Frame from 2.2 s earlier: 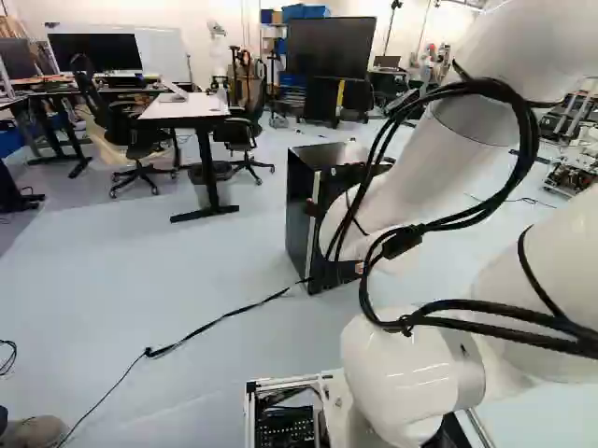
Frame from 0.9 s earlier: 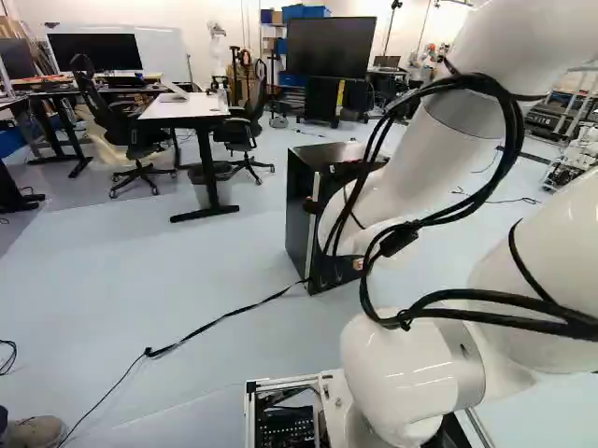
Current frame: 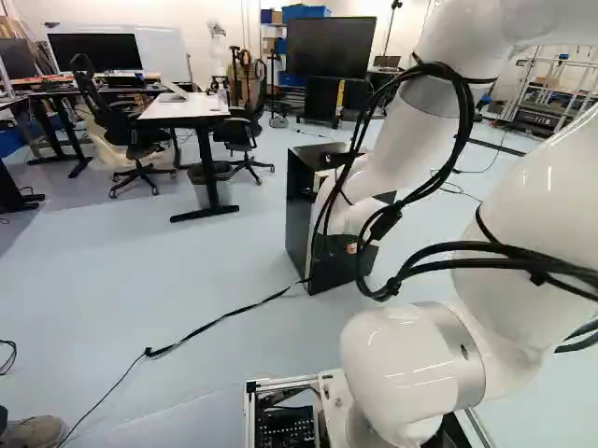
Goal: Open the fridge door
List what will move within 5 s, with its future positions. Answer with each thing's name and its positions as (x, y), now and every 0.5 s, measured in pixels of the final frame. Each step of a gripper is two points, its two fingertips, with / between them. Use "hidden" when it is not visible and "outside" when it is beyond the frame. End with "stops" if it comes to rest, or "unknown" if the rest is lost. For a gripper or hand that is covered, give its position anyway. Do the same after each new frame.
robot gripper: (302, 191)/(335, 188) (304, 188)/(333, 184) (302, 183)/(329, 180) (298, 181)/(324, 178) (295, 180)/(321, 177) (295, 181)/(320, 178) (294, 181)/(319, 178) (296, 182)/(319, 179) (297, 182)/(321, 179) (299, 182)/(322, 179) (303, 181)/(325, 178)

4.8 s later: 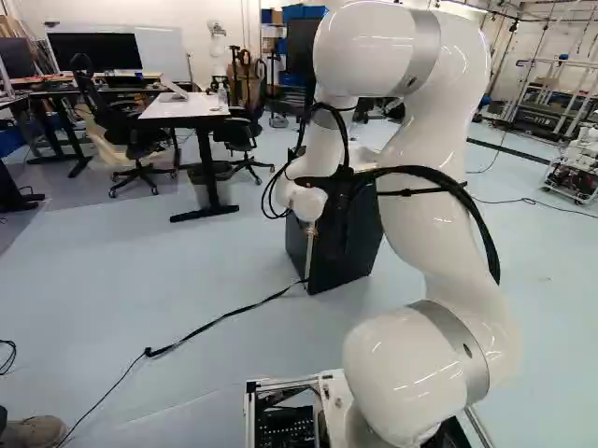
black mini fridge door: (351, 229) (351, 229) (351, 229) (351, 229) (353, 230) (360, 235) (367, 239) (373, 242) (380, 245) (385, 246) (390, 247)
black strap with cord: (192, 335) (192, 335) (192, 335) (192, 335) (192, 335) (194, 334) (196, 333) (199, 336) (203, 341) (208, 345) (213, 349)
robot gripper: (301, 181)/(323, 178) (306, 180)/(327, 177) (313, 180)/(330, 177) (320, 180)/(330, 177) (327, 181)/(335, 179) (339, 186)/(347, 184) (350, 190)/(359, 189) (363, 195)/(372, 193) (377, 199)/(385, 197) (386, 200)/(394, 199) (395, 201)/(403, 200)

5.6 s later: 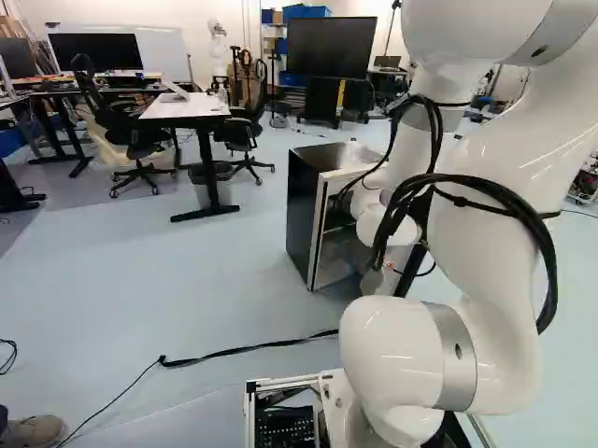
black mini fridge door: (395, 248) (402, 248) (409, 247) (417, 245) (420, 244) (424, 243) stops
black strap with cord: (220, 354) (227, 357) (235, 362) (245, 368) (252, 371) (259, 374) (264, 377) stops
robot gripper: (405, 203)/(413, 201) (417, 201)/(425, 199) (431, 199)/(439, 197) (444, 198)/(452, 196) (450, 198)/(459, 196) (457, 197)/(465, 195) (460, 196)/(470, 194) (454, 190)/(468, 189) (442, 187)/(462, 186) (428, 187)/(452, 186) (418, 187)/(443, 186)

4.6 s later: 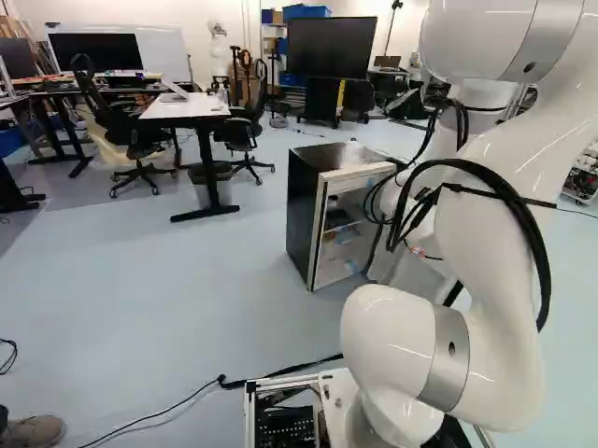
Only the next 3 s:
robot gripper: (425, 187)/(449, 186) (417, 186)/(442, 186) (408, 186)/(435, 184) (382, 186)/(411, 184) (344, 193)/(376, 189) (319, 199)/(354, 195) (308, 202)/(345, 197)

